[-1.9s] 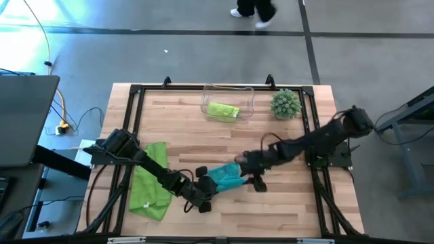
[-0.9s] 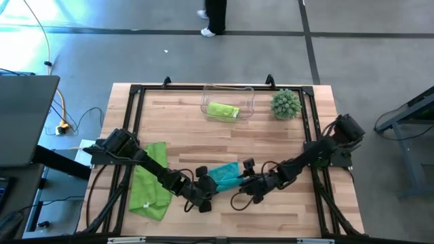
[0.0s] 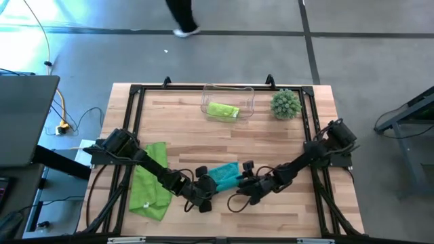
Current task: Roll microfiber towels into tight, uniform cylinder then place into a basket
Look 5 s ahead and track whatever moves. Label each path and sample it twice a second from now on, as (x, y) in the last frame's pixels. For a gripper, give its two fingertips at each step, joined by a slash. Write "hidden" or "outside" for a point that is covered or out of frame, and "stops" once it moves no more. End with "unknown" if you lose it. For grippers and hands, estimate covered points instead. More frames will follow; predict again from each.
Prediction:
teal microfiber towel: (224, 178) (223, 177) (222, 185) (223, 186) stops
robot's right gripper: (238, 185)/(236, 178) (239, 183)/(238, 180) (238, 191)/(238, 191) (237, 191)/(237, 190) (244, 198)/(243, 193) (244, 198)/(241, 191) (238, 201)/(236, 194) (235, 195)/(234, 188) (238, 192)/(238, 191) stops

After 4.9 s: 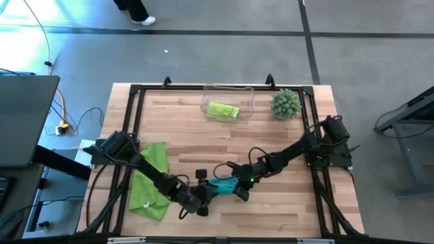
robot's right gripper: (236, 192)/(236, 192) (236, 194)/(236, 190) (242, 201)/(239, 194) (239, 192)/(238, 188) (237, 190)/(237, 185) (239, 189)/(239, 189) (239, 189)/(239, 189) (239, 188)/(239, 188) (244, 192)/(244, 187) (242, 195)/(240, 188) (239, 192)/(237, 182)

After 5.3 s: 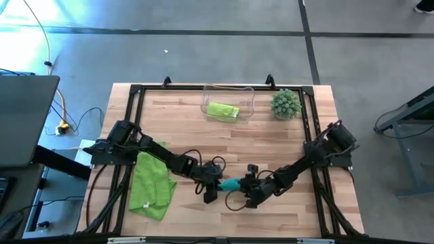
teal microfiber towel: (231, 185) (229, 183) (228, 183) (226, 183) (228, 183) (229, 184) (229, 184) (228, 184) (227, 183) (226, 180) (224, 155)
robot's left gripper: (220, 188)/(221, 191) (218, 184)/(216, 190) (222, 185)/(221, 191) (215, 184)/(215, 190) (223, 180)/(223, 187) (220, 183)/(220, 190) (220, 183)/(220, 190) (220, 183)/(221, 190) (220, 182)/(221, 189) (217, 183)/(218, 190) (209, 175)/(209, 184)
robot's right gripper: (240, 190)/(240, 184) (241, 186)/(241, 185) (238, 189)/(238, 188) (238, 189)/(238, 188) (238, 189)/(238, 187) (242, 192)/(242, 185) (233, 194)/(231, 186) (227, 189)/(227, 181) (231, 188)/(231, 180) (234, 184)/(234, 183) (230, 158)/(230, 157)

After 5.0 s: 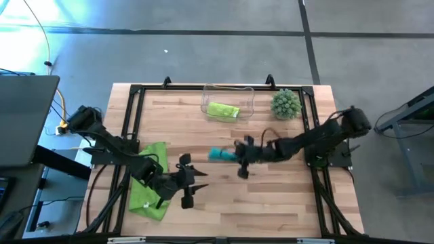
teal microfiber towel: (224, 155) (227, 108) (226, 100) (226, 100) (227, 97) (229, 99) stops
green microfiber towel: (152, 182) (152, 182) (152, 182) (152, 182) (152, 182) (152, 182) (152, 182) (152, 182) (152, 182) (158, 181) (178, 179)
robot's left gripper: (209, 175)/(209, 184) (206, 172)/(207, 181) (204, 170)/(205, 178) (203, 168)/(205, 176) (204, 168)/(205, 175) (204, 168)/(205, 175) (203, 166)/(205, 174) (169, 169)/(172, 176) (156, 175)/(160, 180) (165, 178)/(169, 183) (193, 177)/(196, 182)
robot's right gripper: (230, 158)/(230, 157) (232, 112)/(233, 112) (231, 101)/(231, 101) (230, 102)/(231, 102) (231, 100)/(233, 97) (230, 102)/(233, 95) (235, 102)/(238, 95) (240, 144)/(240, 136) (244, 161)/(244, 153) (241, 161)/(241, 153) (239, 160)/(239, 152)

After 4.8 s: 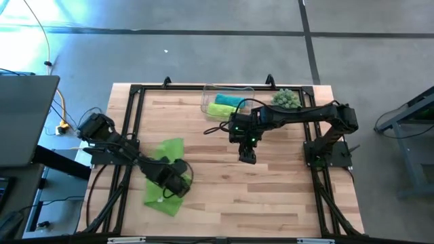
green microfiber towel: (167, 178) (195, 180) (195, 180) (199, 180) (210, 180) (218, 179) stops
robot's left gripper: (178, 175)/(182, 180) (211, 179)/(213, 186) (193, 187)/(194, 194) (186, 189)/(188, 195) (207, 188)/(209, 194) (211, 189)/(212, 196) (213, 190)/(214, 197) (215, 191)/(216, 198) (215, 195)/(215, 199) (214, 197)/(214, 203) (211, 197)/(212, 203)
robot's right gripper: (240, 160)/(239, 152) (238, 160)/(238, 152) (238, 160)/(238, 152) (237, 160)/(237, 152) (224, 157)/(223, 149) (219, 155)/(218, 147) (217, 153)/(217, 145) (218, 154)/(218, 145) (218, 154)/(218, 145) (221, 154)/(221, 146) (230, 156)/(230, 148)

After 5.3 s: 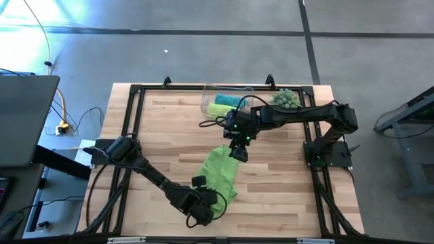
green microfiber towel: (216, 181) (216, 181) (216, 182) (215, 182) (214, 182) (214, 182) (216, 177) (219, 166) (222, 155) (223, 141) (227, 131)
robot's left gripper: (211, 195)/(211, 200) (211, 198)/(211, 199) (203, 191)/(203, 191) (199, 185)/(199, 185) (195, 177)/(195, 177) (194, 175)/(194, 175) (193, 174)/(193, 174) (193, 165)/(193, 165) (192, 151)/(192, 151) (187, 132)/(187, 132) (186, 110)/(186, 110)
robot's right gripper: (230, 156)/(230, 148) (230, 157)/(230, 149) (232, 166)/(228, 158) (222, 167)/(220, 158) (231, 155)/(233, 147) (235, 154)/(238, 147) (238, 153)/(239, 152) (243, 149)/(243, 149) (251, 134)/(251, 134) (258, 124)/(258, 124) (272, 99)/(272, 99)

